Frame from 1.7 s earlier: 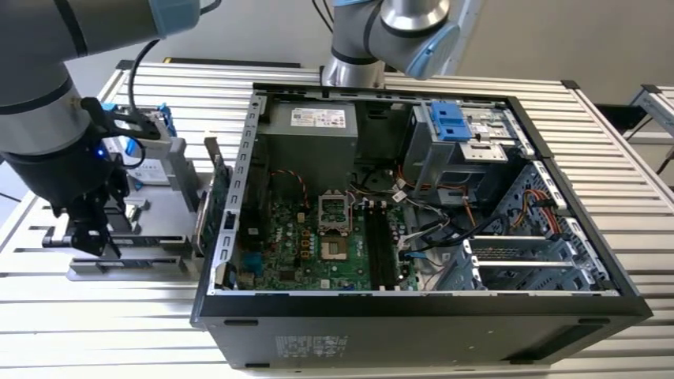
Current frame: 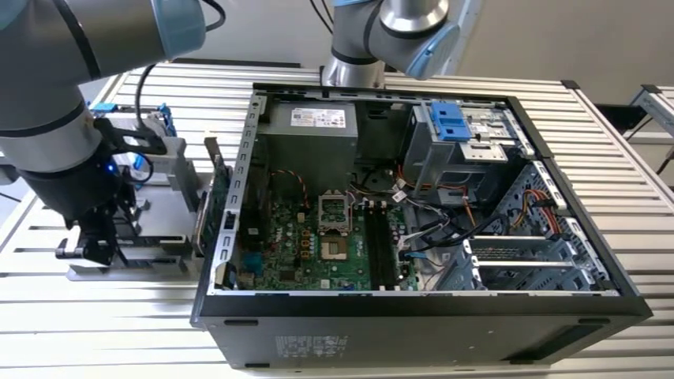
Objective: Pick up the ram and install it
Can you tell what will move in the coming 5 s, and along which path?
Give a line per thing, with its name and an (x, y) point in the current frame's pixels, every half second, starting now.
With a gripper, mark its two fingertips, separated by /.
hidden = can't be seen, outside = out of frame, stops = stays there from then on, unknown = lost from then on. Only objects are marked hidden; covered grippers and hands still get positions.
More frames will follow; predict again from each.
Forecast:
gripper: (133, 221)/(111, 276) (135, 223)/(113, 278) (136, 224)/(114, 279) (138, 226)/(116, 281) (139, 229)/(118, 283) stops

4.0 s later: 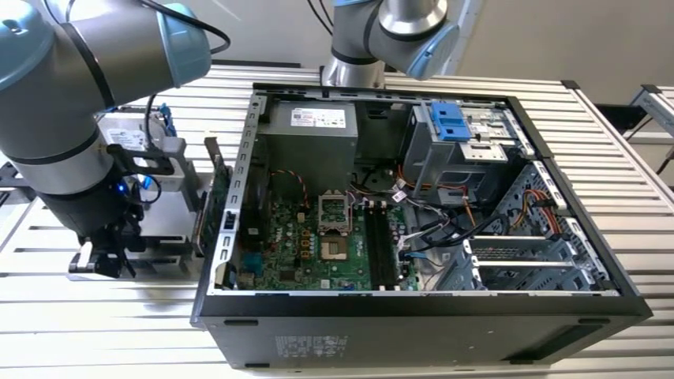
gripper: (141, 234)/(120, 288) (141, 233)/(120, 287) (142, 232)/(121, 287) (142, 233)/(121, 287) (142, 233)/(121, 287) (135, 263)/(135, 263) (135, 264)/(135, 264) (135, 264)/(135, 264) (134, 263)/(134, 263) stops

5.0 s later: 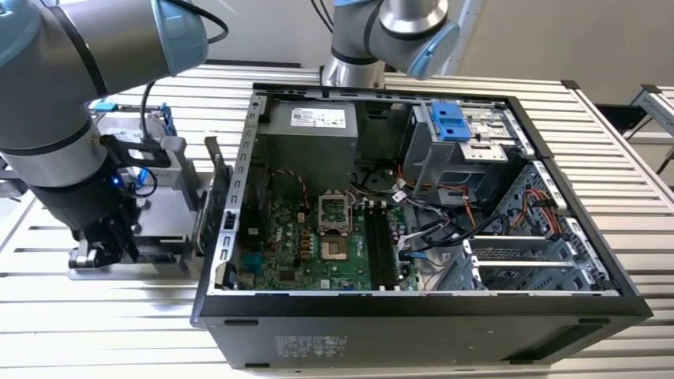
RAM stick: (125, 258) (124, 257) (123, 255) (122, 254) (121, 252) (120, 251) (119, 249) (117, 248) stops
gripper: (131, 259)/(131, 259) (130, 258)/(130, 258) (129, 257)/(129, 257) (128, 255)/(128, 255) (128, 255)/(128, 255) (126, 253)/(126, 253) (125, 251)/(125, 251) (124, 250)/(124, 250) stops

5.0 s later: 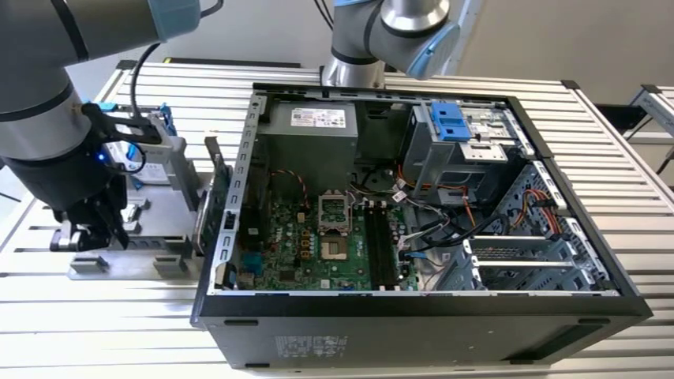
RAM stick: (115, 244) (114, 243) (113, 241) (112, 240) (111, 239) (110, 237) (109, 236) (107, 235) (106, 233) (104, 231) (102, 228)
gripper: (121, 246)/(121, 246) (120, 244)/(120, 244) (119, 243)/(119, 243) (118, 242)/(118, 242) (117, 240)/(117, 240) (116, 239)/(116, 239) (115, 238)/(115, 238) (114, 236)/(114, 236) (112, 235)/(112, 235) (111, 232)/(111, 232) (108, 229)/(108, 229)

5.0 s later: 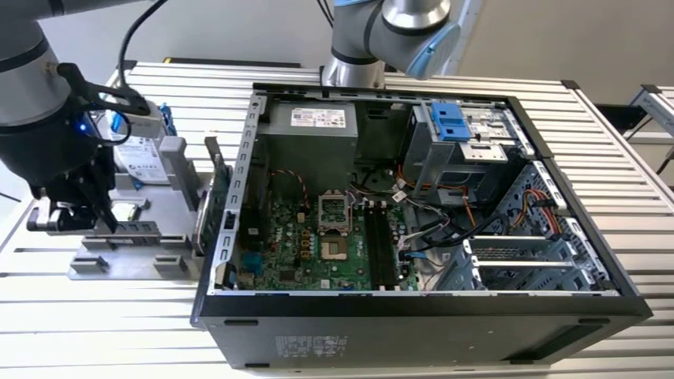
RAM stick: (102, 228) (101, 226) (99, 224) (97, 222) (95, 220) (93, 218) (92, 215) (90, 213) (88, 211) (86, 209) (84, 207)
gripper: (108, 229)/(108, 229) (107, 227)/(107, 227) (105, 225)/(105, 225) (104, 223)/(104, 223) (102, 221)/(102, 221) (100, 219)/(100, 219) (99, 217)/(99, 217) (97, 215)/(97, 215) (95, 213)/(95, 213) (94, 211)/(94, 211) (92, 208)/(92, 208)

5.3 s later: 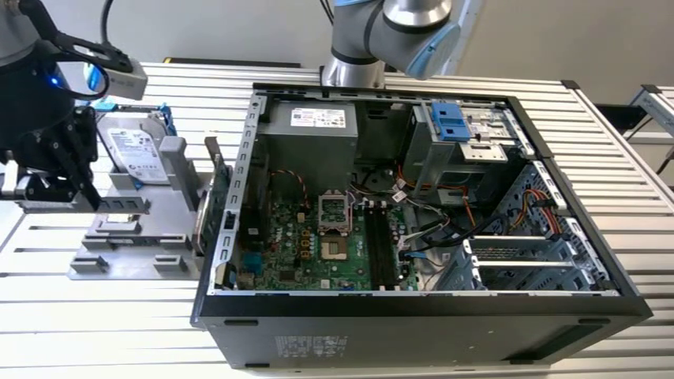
RAM stick: (83, 205) (82, 202) (80, 200) (77, 197) (74, 194) (72, 190) (70, 187) (67, 184) (65, 181) (62, 177) (60, 174)
gripper: (90, 206)/(90, 206) (89, 204)/(89, 204) (86, 201)/(86, 201) (84, 198)/(84, 198) (82, 194)/(82, 194) (79, 191)/(79, 191) (76, 188)/(76, 188) (74, 184)/(74, 184) (72, 182)/(72, 182) (70, 179)/(70, 179) (67, 176)/(67, 176)

